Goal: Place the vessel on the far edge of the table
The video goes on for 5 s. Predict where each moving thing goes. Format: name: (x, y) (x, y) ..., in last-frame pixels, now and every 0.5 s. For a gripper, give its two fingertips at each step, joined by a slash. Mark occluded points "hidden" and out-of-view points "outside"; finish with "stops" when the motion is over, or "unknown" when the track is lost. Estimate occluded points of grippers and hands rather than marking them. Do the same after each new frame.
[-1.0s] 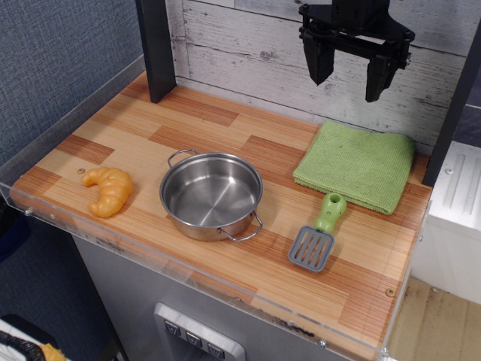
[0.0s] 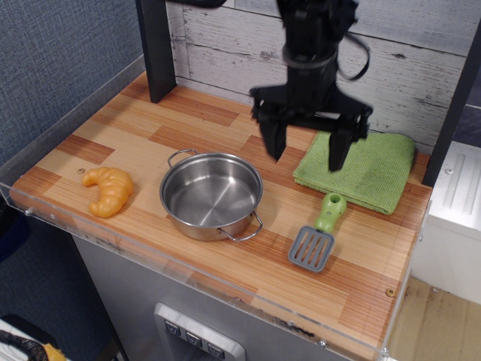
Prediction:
steel pot: (212, 196) (212, 196) (212, 196) (223, 194) (234, 193) (224, 193) (213, 165) (199, 131) (192, 122) (191, 116) (192, 123)
black robot gripper: (276, 160)/(334, 171) (256, 190)/(315, 198) (241, 211)/(298, 215) (256, 211)/(292, 215) (271, 211)/(286, 216) (261, 208)/(277, 212) (250, 174)/(265, 178) (233, 142)/(247, 147) (223, 135)/(235, 139) (219, 133)/(232, 137) (216, 141)/(238, 147)

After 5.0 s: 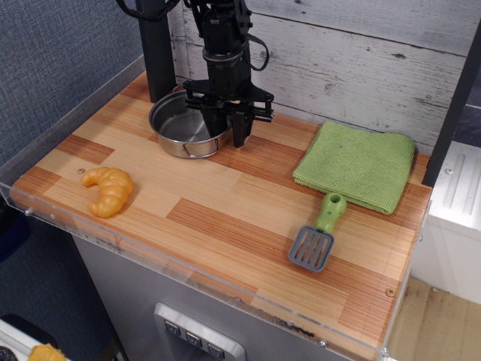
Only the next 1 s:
black robot gripper: (216, 141)/(238, 147) (207, 139)/(250, 147) (202, 128)/(250, 136)

